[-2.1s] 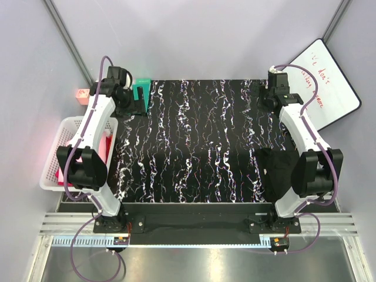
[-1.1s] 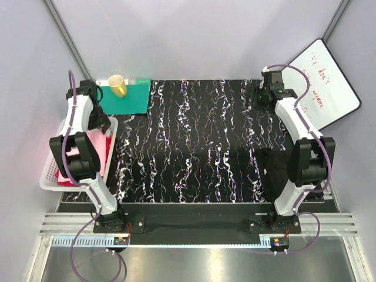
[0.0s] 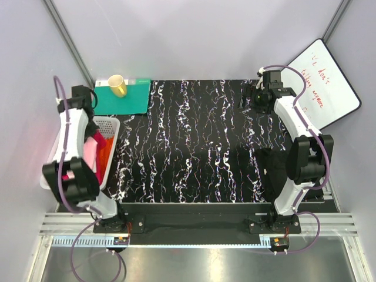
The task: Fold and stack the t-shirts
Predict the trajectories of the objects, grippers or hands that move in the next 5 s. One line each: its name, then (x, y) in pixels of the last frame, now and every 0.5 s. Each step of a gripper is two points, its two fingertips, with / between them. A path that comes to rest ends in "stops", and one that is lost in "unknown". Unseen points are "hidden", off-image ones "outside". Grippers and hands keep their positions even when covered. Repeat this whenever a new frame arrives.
pink t-shirt: (77, 159) (79, 158) (81, 158) (80, 159) (80, 155) (80, 135) (80, 135) (77, 161) (78, 162) (79, 162) (84, 144)
white t-shirt: hidden hidden (94, 154) (94, 151) (93, 148) (90, 142) (99, 136) (97, 149) stops
robot's left gripper: (85, 141)/(88, 139) (87, 147)/(90, 146) (86, 152)/(105, 143) (81, 148)/(99, 137) (89, 152)/(90, 152) (78, 126)/(78, 125) (70, 137)/(70, 137) (75, 159)/(77, 158) (76, 165)/(93, 153) (60, 158)/(76, 143) (73, 156)/(73, 156)
robot's right gripper: (238, 108)/(255, 112) (234, 108)/(251, 111) (234, 110)/(251, 112) (233, 109)/(249, 112) (232, 109)/(248, 112) (231, 109)/(247, 112) (230, 110)/(246, 113) (230, 111)/(246, 114) (229, 113)/(245, 116) stops

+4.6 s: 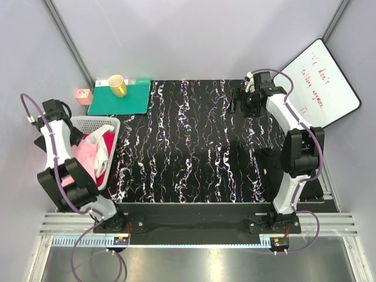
pink t-shirt: (79, 162) (85, 141) (91, 119) (154, 103) (220, 122) (195, 163) (193, 162) (193, 162) (193, 162) (192, 162) (187, 159)
white t-shirt: (99, 149) (97, 150) (96, 151) (92, 151) stops
robot's left gripper: (60, 160)/(76, 145) (73, 155)/(73, 155) (80, 107)/(80, 107) (165, 71)/(165, 71) (200, 108)/(200, 108) (153, 158)/(169, 156) (156, 127)/(176, 129) (168, 134)/(183, 144) (174, 138)/(188, 150) (180, 144)/(180, 144) (141, 112)/(141, 112)
robot's right gripper: (227, 113)/(243, 116) (227, 113)/(243, 116) (227, 113)/(243, 116) (243, 93)/(259, 99) (247, 100)/(264, 105) (250, 100)/(267, 105) (243, 109)/(259, 115) (234, 118)/(248, 124) stops

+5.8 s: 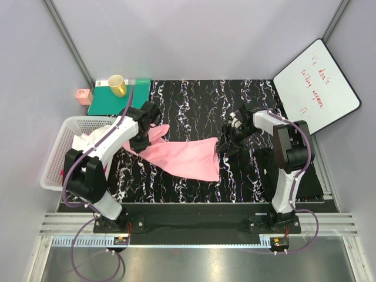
pink t-shirt: (179, 155) (180, 155) (180, 153) (190, 120) (194, 135) (196, 142) (196, 142) (196, 142) (202, 142) (202, 139) (199, 138)
robot's left gripper: (138, 151)/(138, 151) (141, 154)/(141, 154) (142, 154)/(142, 154) (148, 105)/(148, 105) (145, 144)/(145, 144) (139, 146)/(159, 145) (143, 150)/(159, 152) (134, 170)/(151, 170) (150, 167)/(150, 167) (142, 113)/(142, 113) (146, 135)/(146, 135)
robot's right gripper: (216, 151)/(225, 156) (211, 149)/(216, 152) (209, 148)/(209, 148) (213, 86)/(213, 86) (232, 138)/(232, 138) (219, 139)/(237, 143) (215, 138)/(233, 142) (215, 138)/(233, 141) (215, 135)/(233, 138) (217, 136)/(235, 139) (231, 126)/(248, 130)

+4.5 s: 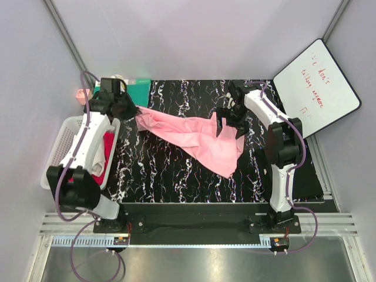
pink t-shirt: (202, 138) (198, 138) (189, 143) (187, 145) (187, 145) (187, 145) (187, 145) (192, 131) (196, 110) (200, 131) (194, 143)
robot's left gripper: (140, 112)/(140, 112) (145, 141)/(145, 141) (138, 174)/(138, 174) (123, 176)/(141, 167) (136, 171)/(154, 170) (151, 173)/(166, 177) (159, 176)/(159, 176) (154, 135)/(154, 135) (119, 99)/(119, 99) (123, 170)/(144, 173) (156, 125)/(176, 127)
robot's right gripper: (218, 136)/(235, 138) (234, 123)/(251, 128) (228, 114)/(242, 119) (221, 113)/(225, 114) (216, 119)/(216, 119) (220, 118)/(220, 118) (222, 116)/(222, 116) (225, 96)/(225, 96) (238, 66)/(238, 66) (241, 97)/(241, 97) (241, 115)/(241, 115)

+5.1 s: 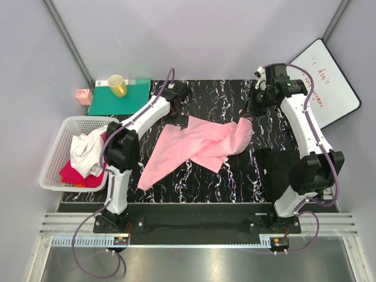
pink t-shirt: (193, 145) (193, 144) (193, 144) (193, 144) (191, 137) (187, 114) (200, 112) (199, 139) (196, 139) (194, 130) (194, 139)
robot's left gripper: (161, 125)/(180, 127) (159, 104)/(176, 100) (169, 117)/(183, 111) (174, 118)/(176, 117) (169, 112)/(169, 112) (139, 72)/(140, 72) (99, 94)/(99, 94) (116, 88)/(116, 88) (143, 101)/(143, 101) (142, 100)/(142, 100) (139, 122)/(139, 122)
robot's right gripper: (241, 116)/(241, 116) (240, 123)/(240, 123) (240, 123)/(240, 123) (240, 123)/(240, 123) (240, 120)/(240, 120) (250, 87)/(250, 87) (281, 82)/(281, 82) (272, 68)/(272, 68) (236, 84)/(236, 84) (233, 90)/(233, 90) (234, 117)/(234, 117)

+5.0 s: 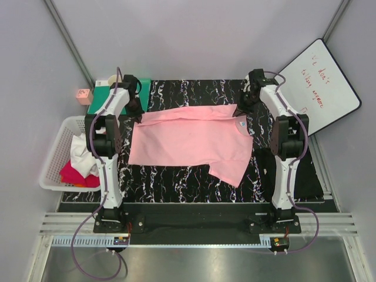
pink t-shirt: (194, 139) (194, 140) (194, 140) (193, 141) (189, 147) stops
robot's left gripper: (139, 122)/(139, 122) (127, 131)/(144, 126) (129, 122)/(146, 116) (130, 119)/(147, 114) (130, 121)/(147, 115) (130, 124)/(147, 118) (129, 129)/(147, 123) (129, 128)/(147, 123) (129, 130)/(146, 125) (128, 133)/(146, 128) (133, 127)/(151, 123)
robot's right gripper: (234, 116)/(234, 116) (229, 129)/(245, 135) (230, 108)/(231, 108) (223, 120)/(223, 120) (218, 131)/(218, 131) (221, 141)/(221, 141) (221, 130)/(221, 130) (219, 134)/(219, 134) (218, 135)/(218, 135) (213, 146)/(213, 146) (224, 128)/(224, 128)

